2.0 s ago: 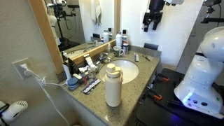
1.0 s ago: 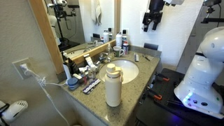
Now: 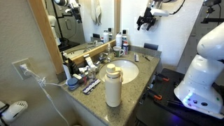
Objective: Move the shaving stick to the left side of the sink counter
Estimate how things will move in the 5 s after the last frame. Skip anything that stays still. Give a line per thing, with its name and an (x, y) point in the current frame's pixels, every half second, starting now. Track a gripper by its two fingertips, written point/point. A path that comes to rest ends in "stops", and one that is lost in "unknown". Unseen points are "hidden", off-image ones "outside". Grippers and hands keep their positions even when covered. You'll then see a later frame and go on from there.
gripper: (147, 30)/(138, 30) (148, 36)/(140, 36) (151, 40)/(143, 41) (151, 46)/(143, 46) (154, 52)/(146, 53) (154, 56)/(147, 57) (153, 57)/(146, 59) (152, 58)/(145, 59) (149, 59)/(144, 60) (146, 60)/(144, 60) (146, 59)/(145, 59)

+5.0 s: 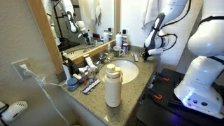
dark shaving razor: (143, 57) (144, 53) (140, 48) (131, 46) (115, 49) (108, 53) (102, 57) (96, 62) (95, 65) (92, 63) (92, 65)
gripper: (146, 59)/(145, 59) (147, 55)/(145, 55) (143, 51)/(142, 51) (134, 49)/(133, 49) (117, 51)/(116, 51) (107, 55)/(107, 56) (100, 59)/(99, 59) (97, 63)/(96, 64) (96, 67)/(96, 68) (93, 65)/(92, 66) (93, 63)/(91, 66)

